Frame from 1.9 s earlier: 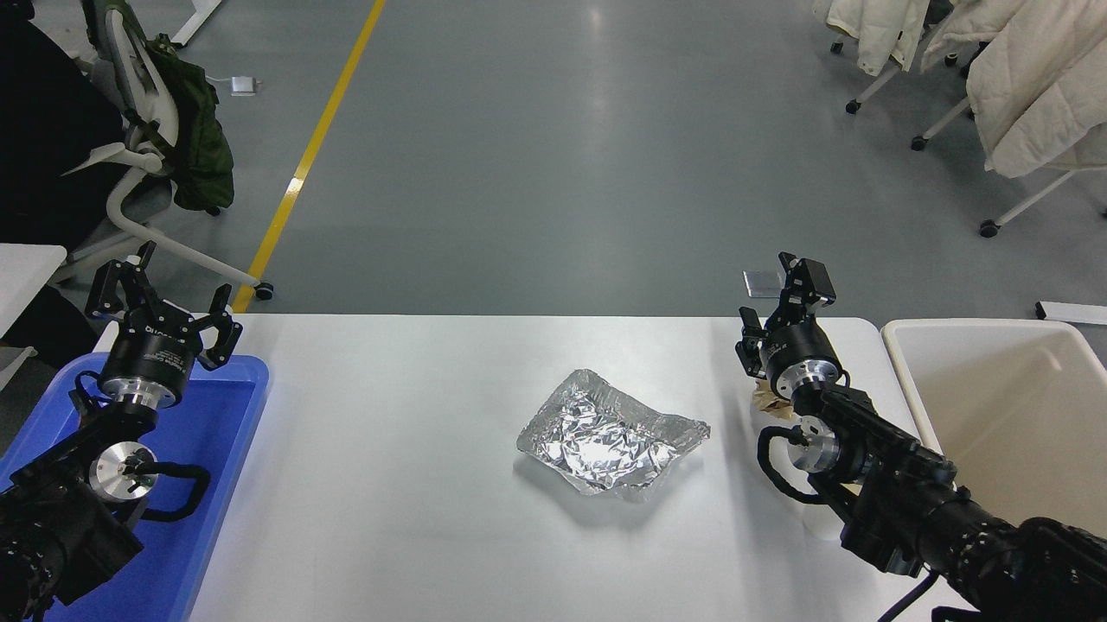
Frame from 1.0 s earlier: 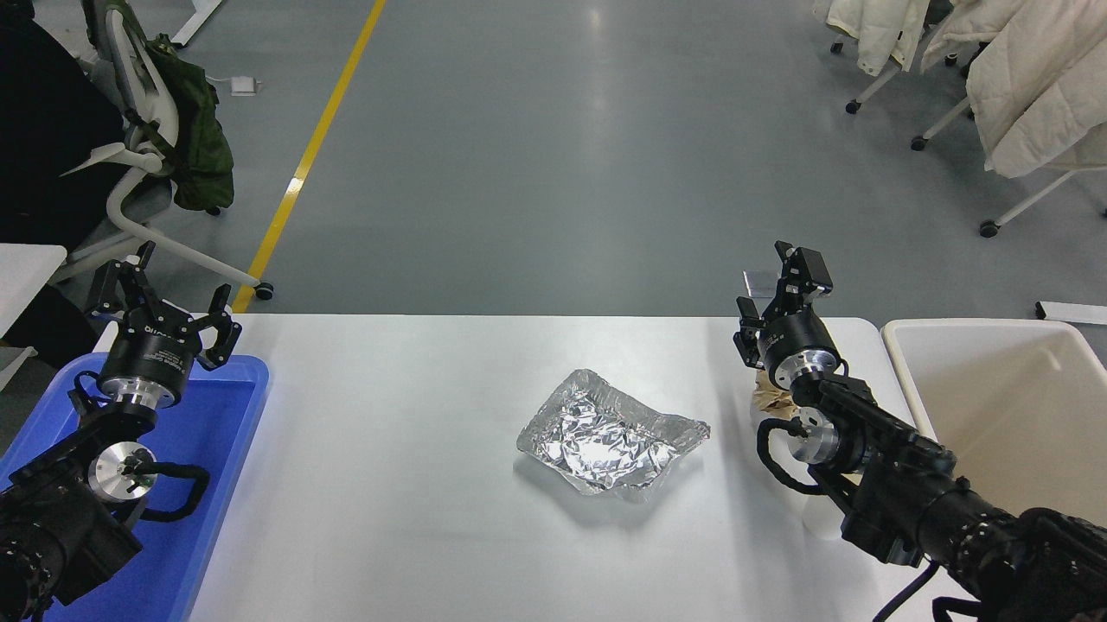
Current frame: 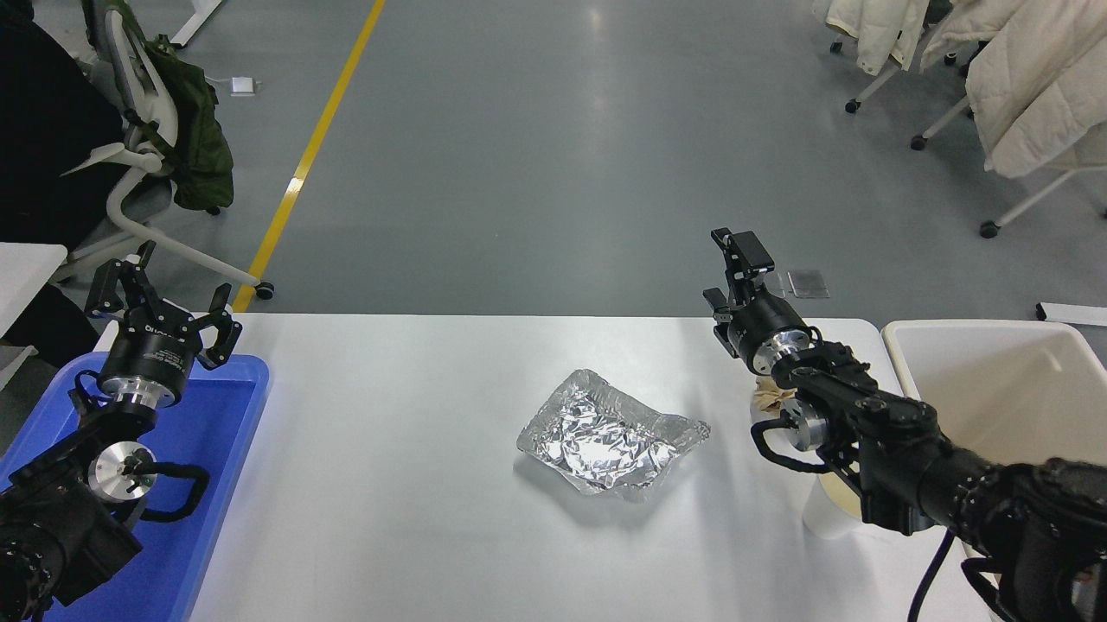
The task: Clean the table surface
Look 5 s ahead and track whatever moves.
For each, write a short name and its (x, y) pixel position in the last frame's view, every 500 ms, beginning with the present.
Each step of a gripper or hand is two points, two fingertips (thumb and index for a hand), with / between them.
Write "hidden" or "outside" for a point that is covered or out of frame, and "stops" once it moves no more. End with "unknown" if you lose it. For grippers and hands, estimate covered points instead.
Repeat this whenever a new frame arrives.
human hand on the left: outside outside outside outside outside outside outside (38, 221)/(50, 237) (60, 217)/(74, 231) (88, 223)/(99, 240) (81, 206)/(88, 225)
human hand on the right: outside outside outside outside outside outside outside (14, 197)/(22, 216) (37, 189)/(48, 209) (85, 181)/(94, 202) (77, 193)/(86, 212)
robot's right gripper: (721, 234)/(713, 288) (731, 236)/(760, 276) (827, 247)/(864, 284) (956, 319)/(1009, 349) (1097, 448)/outside (1053, 496)/outside (950, 463)/(1006, 520) (870, 482)/(923, 534) (860, 484)/(914, 533) (855, 497)/(880, 518) (859, 513)/(859, 513)

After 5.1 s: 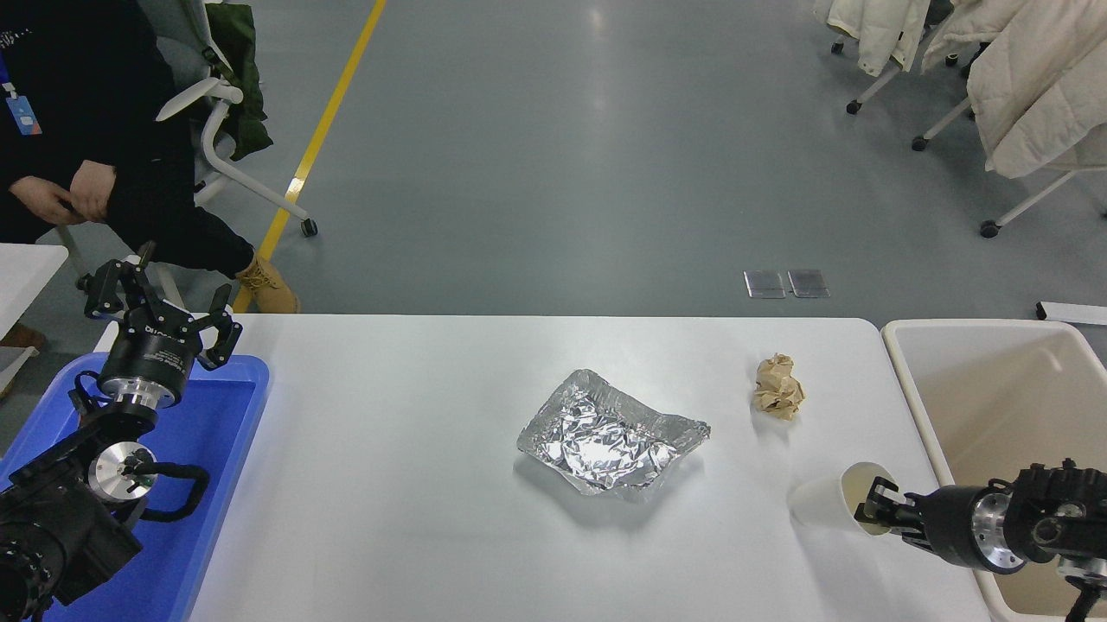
white paper cup: (842, 498) (846, 492) (1000, 430) (1094, 422) (1105, 403) (1080, 425) (1044, 454) (1021, 460) (1007, 460) hidden hidden
human hand on the left: (76, 200)/(83, 219) (69, 171)/(78, 190) (79, 154)/(83, 175) outside outside outside outside outside outside outside outside
human hand on the right: (71, 197)/(80, 216) (61, 195)/(71, 213) (67, 185)/(76, 201) (74, 188)/(81, 205) (71, 211)/(83, 234) (55, 219)/(66, 240) (43, 219)/(55, 240) (50, 214)/(61, 236) (65, 201)/(77, 223) (71, 192)/(83, 214) (71, 193)/(83, 215)
robot's right gripper: (859, 511)/(859, 511) (872, 503)/(872, 503) (1018, 445)/(1018, 445) outside outside outside (1059, 467)/(1059, 467) (1034, 476)/(1034, 476) (1024, 442)/(1052, 507) (1033, 438)/(1061, 503) (1074, 356)/(1079, 425)

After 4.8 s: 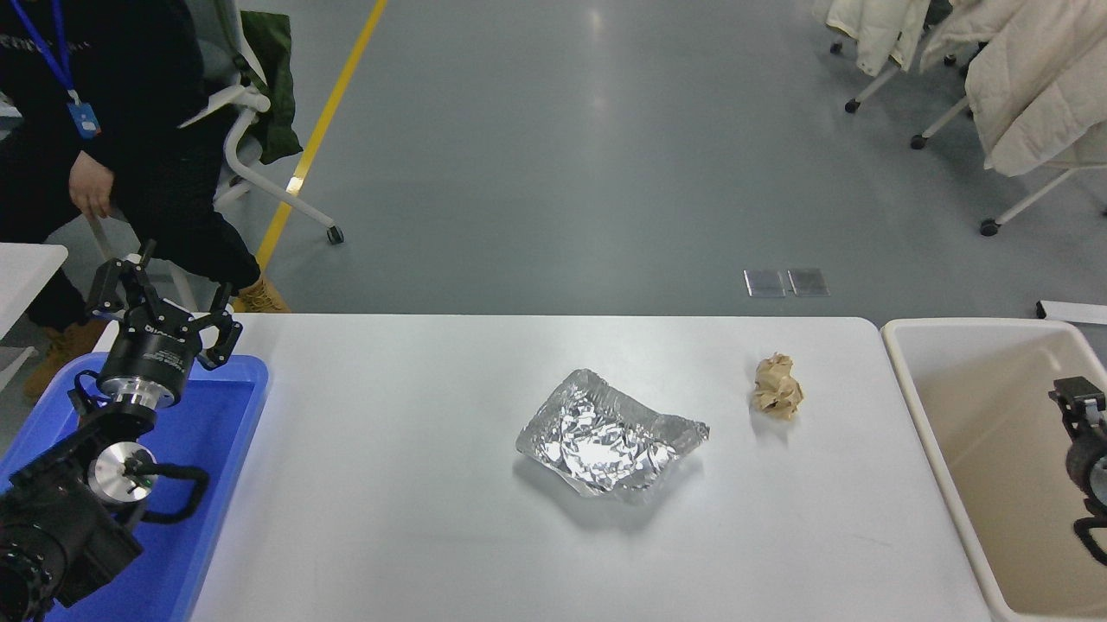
robot's right gripper: (1066, 391)/(1081, 459) (1004, 296)/(985, 364) (879, 242)/(835, 302) (845, 272)/(797, 323) (847, 281)/(797, 330) (808, 279)/(785, 337) (741, 357)/(770, 404) (681, 433)/(729, 473) (653, 443)/(703, 481) (647, 445)/(698, 481) (653, 467)/(655, 469)

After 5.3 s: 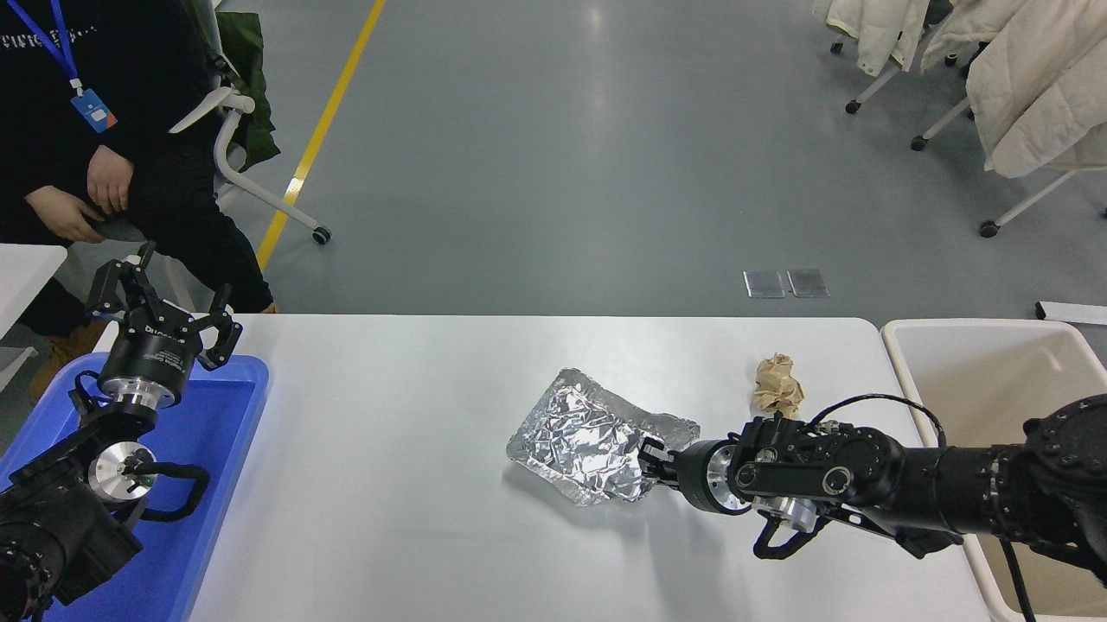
crumpled aluminium foil tray: (597, 441) (594, 445) (707, 385) (828, 342) (934, 326) (1021, 314) (1036, 350) (1011, 403) (982, 439) hidden hidden
human hand on the left: (102, 218)/(100, 238) (105, 189)/(104, 212) (123, 168)/(121, 193) (127, 168)/(125, 192) (101, 193)/(98, 215) (83, 207)/(76, 230) outside (5, 200)/(11, 225) stops
human hand on the right: (88, 187)/(97, 207) (96, 202)/(107, 221) (119, 196)/(131, 213) (123, 198)/(134, 215) (92, 219)/(97, 237) (63, 229)/(61, 248) stops
robot's right gripper: (651, 474)/(651, 474) (649, 471)/(649, 471) (761, 404)/(761, 404) (918, 355)/(918, 355) (1019, 352)/(1019, 352) outside outside (1083, 464)/(1083, 464) (1074, 429)/(1096, 500) outside (981, 277)/(963, 347)

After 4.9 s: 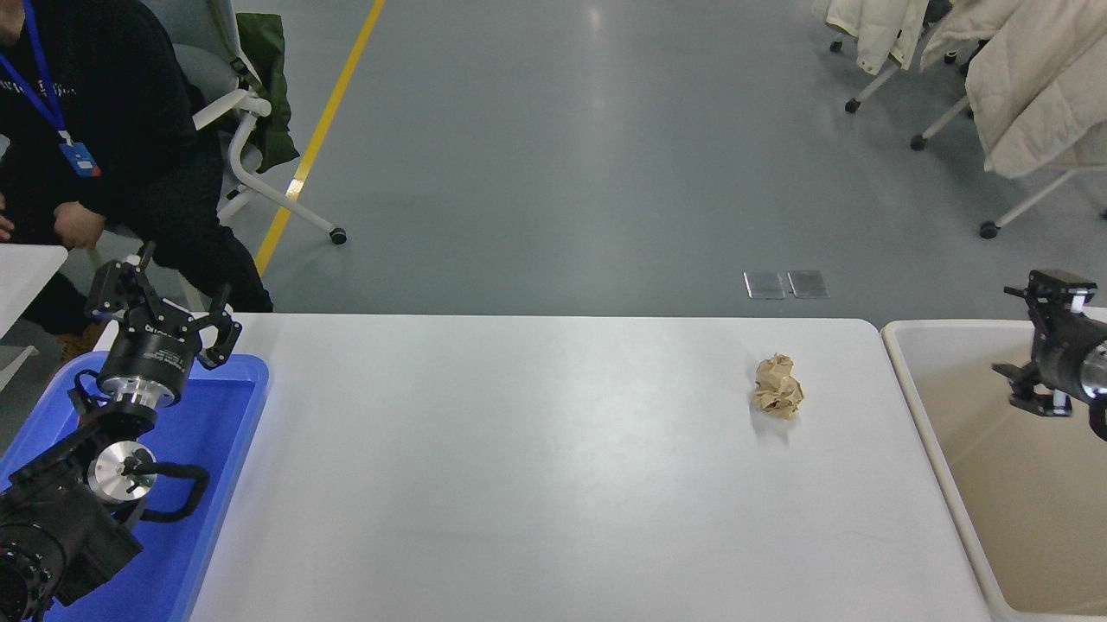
human hand on the left: (5, 200)/(14, 225) (5, 200)/(14, 225) (2, 204)/(9, 226) (44, 221)/(39, 241) (142, 185)/(135, 202) (222, 128)/(209, 144) (372, 113)/(358, 121) (460, 106)/(448, 115) (561, 101)/(547, 110) (609, 118)/(595, 128) (643, 127)/(629, 139)
human hand on the right: (55, 230)/(62, 247) (55, 228)/(62, 245) (55, 228)/(62, 245) (92, 212)/(99, 228) (161, 175)/(166, 188) (269, 142)/(272, 158) (402, 111)/(405, 125) (491, 108)/(494, 122) (596, 105)/(598, 121) (655, 102)/(655, 119) (690, 117)/(690, 134)
robot's right gripper: (1014, 288)/(1001, 360) (873, 237)/(828, 295) (813, 268)/(762, 313) (804, 273)/(753, 317) (771, 273)/(744, 327) (731, 313)/(768, 337) (743, 375)/(796, 369) (726, 388)/(781, 378) (763, 381)/(763, 381) (765, 373)/(765, 373) (783, 366)/(783, 366)

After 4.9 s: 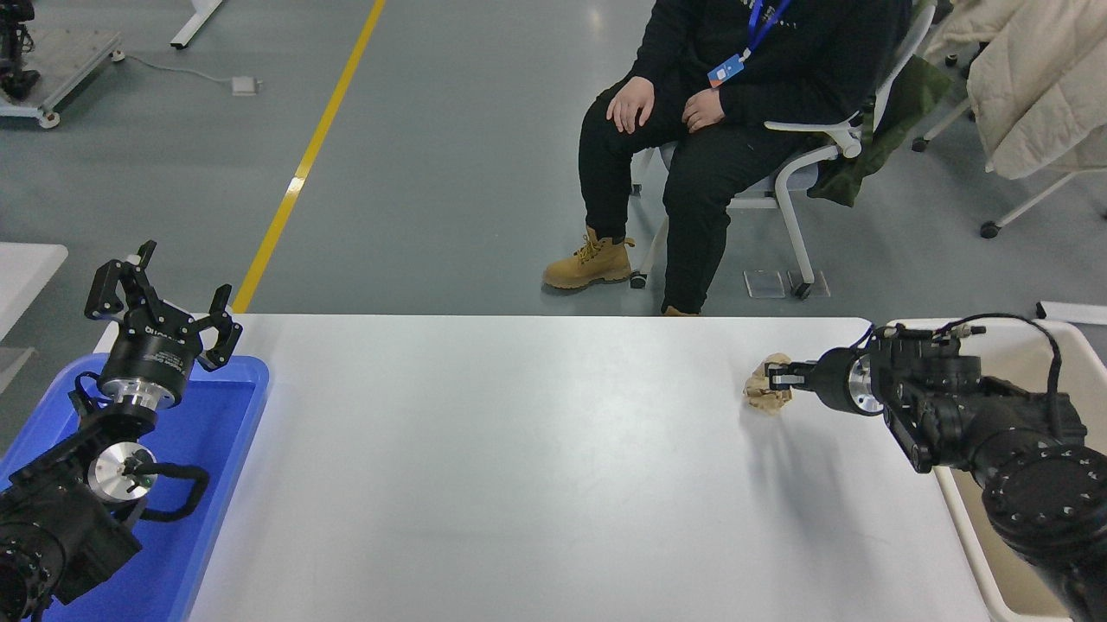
crumpled brown paper ball: (770, 385) (831, 363) (907, 389) (935, 394) (995, 378) (1038, 405) (1003, 425) (984, 437) hidden hidden hidden
human hand on the left: (643, 121)/(630, 133) (640, 152)/(626, 164) (727, 216)/(715, 235) (843, 285)/(835, 302) (946, 294)/(936, 311) (955, 309)/(947, 325) (946, 301)/(938, 320) (951, 301)/(943, 320) (948, 303)/(940, 322) (946, 273)/(946, 290) (894, 314)/(879, 327)
human hand on the right: (687, 109)/(687, 126) (705, 148)/(705, 164) (777, 200)/(771, 217) (859, 254)/(850, 271) (920, 266)/(917, 287) (951, 292)/(953, 314) (939, 288)/(943, 313) (932, 278)/(934, 302) (936, 293)/(938, 315) (1019, 283)/(1000, 299) outside
robot's right gripper: (770, 373)/(770, 373) (846, 348)/(846, 348) (914, 365)/(914, 365) (940, 370)/(940, 370) (1015, 350)/(1015, 350) (1052, 384)/(1055, 385) (1015, 410)/(1018, 412) (981, 406)/(1033, 455) (1002, 398)/(1043, 454) (991, 327)/(1000, 389) (894, 276)/(885, 336)

